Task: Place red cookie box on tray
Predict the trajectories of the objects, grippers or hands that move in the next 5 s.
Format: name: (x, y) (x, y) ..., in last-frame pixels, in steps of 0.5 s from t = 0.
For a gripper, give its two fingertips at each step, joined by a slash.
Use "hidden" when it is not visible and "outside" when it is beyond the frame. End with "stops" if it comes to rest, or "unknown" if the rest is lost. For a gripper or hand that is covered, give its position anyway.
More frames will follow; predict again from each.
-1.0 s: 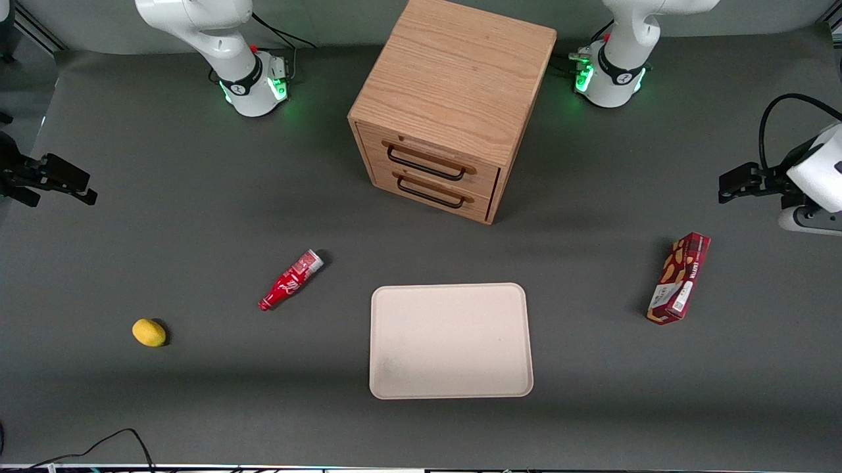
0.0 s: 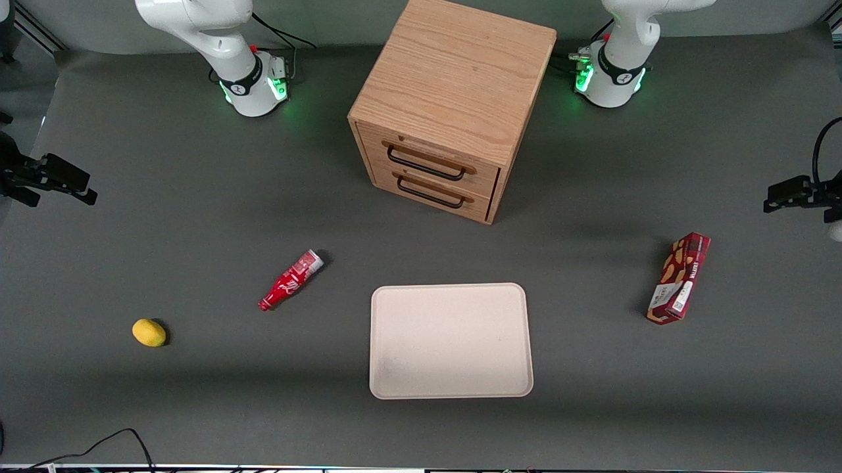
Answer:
red cookie box: (678, 279) (678, 279) (678, 279) (678, 279) (678, 279) (694, 268) (713, 256) (733, 243) (697, 241) (626, 255) (534, 297)
gripper: (766, 209)/(821, 218) (724, 259)/(771, 269) (681, 274)/(723, 286) (665, 271)/(704, 283) (662, 273)/(701, 287) (670, 278)/(690, 285) (682, 282)/(684, 283) (731, 250)/(734, 251) (741, 235)/(744, 236) (621, 257)/(624, 258) (522, 308)/(525, 308)

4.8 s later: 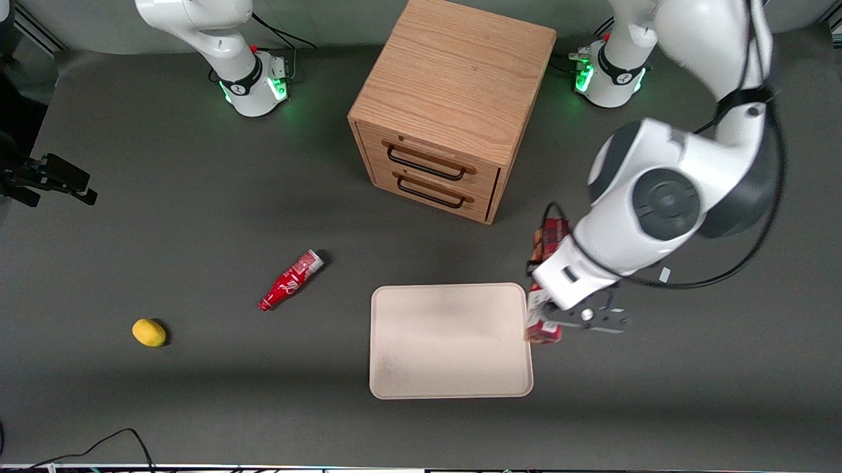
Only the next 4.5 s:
red cookie box: (549, 281) (516, 316) (507, 324) (499, 331) stops
gripper: (549, 286)/(552, 286) (515, 323)/(517, 323) (509, 332)/(511, 332) (500, 334)/(503, 335) (493, 337)/(509, 340) (483, 335)/(522, 340) (483, 335)/(522, 341) (508, 321)/(552, 326) (604, 269)/(657, 275) (684, 226)/(738, 235)

